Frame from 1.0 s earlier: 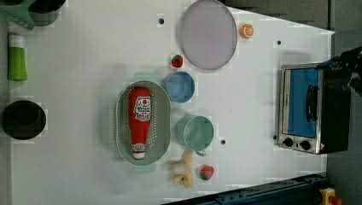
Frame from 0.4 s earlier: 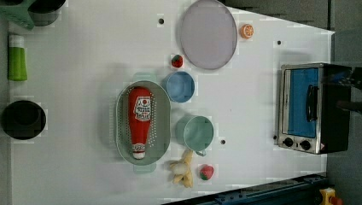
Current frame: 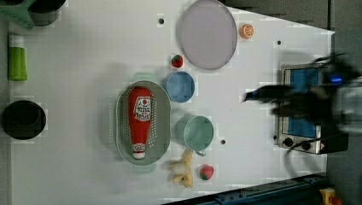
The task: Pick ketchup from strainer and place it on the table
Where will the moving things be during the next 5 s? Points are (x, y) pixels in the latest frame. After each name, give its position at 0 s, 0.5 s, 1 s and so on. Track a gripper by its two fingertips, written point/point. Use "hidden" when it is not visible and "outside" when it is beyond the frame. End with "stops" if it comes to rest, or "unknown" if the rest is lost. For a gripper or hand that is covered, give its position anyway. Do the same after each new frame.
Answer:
red ketchup bottle: (140, 120) (140, 120) (140, 120) (140, 120) (140, 120) (146, 119) (159, 115) (187, 98) (243, 63) (279, 64) (265, 77)
black robot gripper: (244, 100)/(272, 112) (163, 134)/(190, 137) (136, 137)/(160, 139) (132, 129)/(154, 131) (127, 126)/(149, 127) (133, 125)/(154, 126) (143, 120)/(168, 122) (169, 103)/(196, 106) (227, 66)/(251, 72) (266, 65)/(286, 72) (252, 78)/(271, 84)

